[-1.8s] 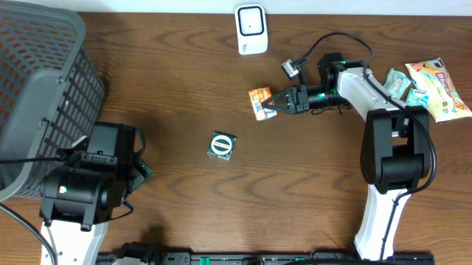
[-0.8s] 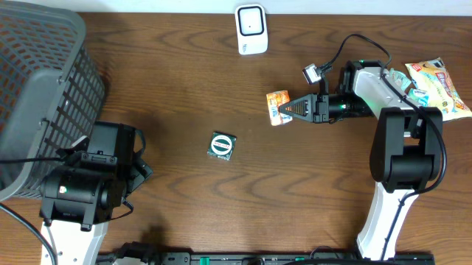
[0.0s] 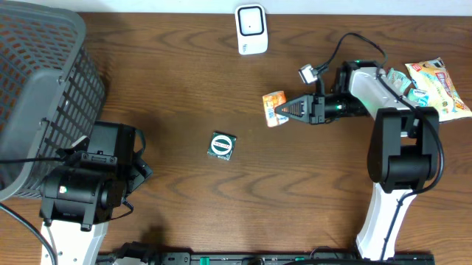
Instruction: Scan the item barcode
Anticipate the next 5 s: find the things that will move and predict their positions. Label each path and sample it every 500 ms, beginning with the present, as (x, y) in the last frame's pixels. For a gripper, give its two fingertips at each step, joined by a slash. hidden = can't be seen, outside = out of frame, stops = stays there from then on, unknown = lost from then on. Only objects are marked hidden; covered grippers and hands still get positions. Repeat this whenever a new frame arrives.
small orange packet: (275, 109) (265, 108) (268, 102) (275, 80) hidden hidden hidden hidden hidden hidden hidden
robot's right gripper: (274, 110)/(274, 110) (265, 110)/(265, 110) (270, 105)/(270, 105) (275, 73)/(275, 73) (276, 24)/(276, 24) outside (260, 13)/(260, 13) (256, 10)/(256, 10) (250, 16)/(250, 16) (286, 11)/(286, 11) (374, 44)/(374, 44)

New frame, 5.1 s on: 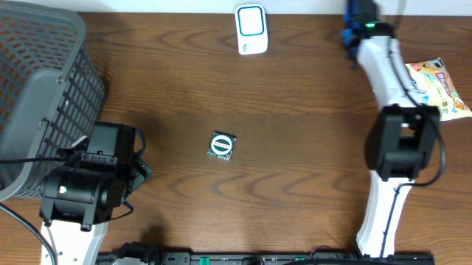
robot's right gripper: (393, 49)/(393, 49) (401, 73)/(438, 78) (375, 65)/(411, 71) (291, 52)/(320, 57) (221, 98)/(251, 95) (206, 106)/(243, 112) (212, 118)/(246, 132) (214, 126)/(245, 141) (202, 137)/(235, 144) (206, 140)/(237, 146) (210, 144)/(239, 149)

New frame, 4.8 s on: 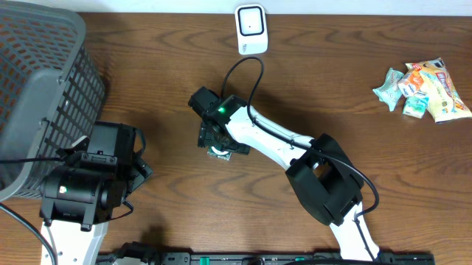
dark green box with white circle: (222, 146) (225, 146) (228, 146) (230, 147) (232, 148) (234, 149) (239, 148) (234, 139) (249, 118) (268, 93) (268, 92)
robot's right gripper: (208, 142)/(238, 148) (216, 146)/(240, 151) (217, 148)/(242, 152) (220, 149)/(243, 153) (222, 150)/(243, 154) (225, 152)/(242, 155) (231, 149)/(249, 153) (222, 137)/(238, 147) (234, 105)/(241, 122) (263, 82)/(267, 102) (263, 79)/(266, 102)

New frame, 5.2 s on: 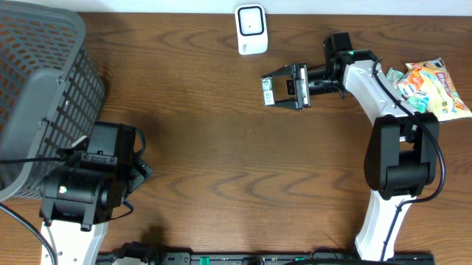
dark green box with white circle: (268, 91) (267, 91) (266, 99) (262, 120) (262, 131) (260, 133) (260, 133) (260, 133) (260, 133) (260, 133) (258, 129)
robot's right gripper: (263, 78)/(266, 101) (263, 78)/(266, 101) (256, 85)/(261, 106) (248, 113)/(261, 127) (250, 129)/(270, 135) (251, 129)/(271, 135) (261, 107)/(295, 110) (249, 115)/(281, 111) (249, 128)/(277, 130) (249, 133)/(268, 135) (248, 127)/(265, 128)

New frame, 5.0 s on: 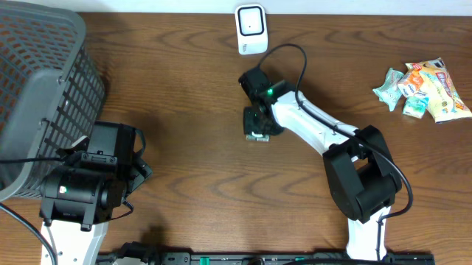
dark green box with white circle: (258, 129) hidden hidden hidden hidden hidden hidden hidden hidden (414, 87) hidden
robot's right gripper: (248, 127)/(265, 128) (241, 98)/(258, 95) (242, 65)/(259, 62) (255, 19)/(272, 18) (241, 7)/(259, 5) outside (261, 7)/(280, 5) (364, 17)/(385, 21) (410, 62)/(441, 73) (404, 69)/(440, 84) (360, 52)/(402, 66)

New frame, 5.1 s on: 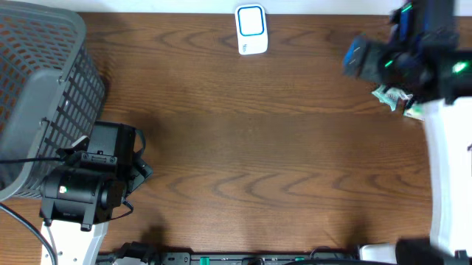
robot's right gripper: (342, 63)/(385, 75) (319, 134)/(361, 137) (318, 153)/(359, 156) (318, 154)/(359, 156) (323, 151)/(364, 153) (324, 158)/(362, 153) (320, 163)/(357, 153) (321, 157)/(360, 145) (322, 157)/(361, 146) (327, 155)/(366, 147) (331, 153)/(371, 148)

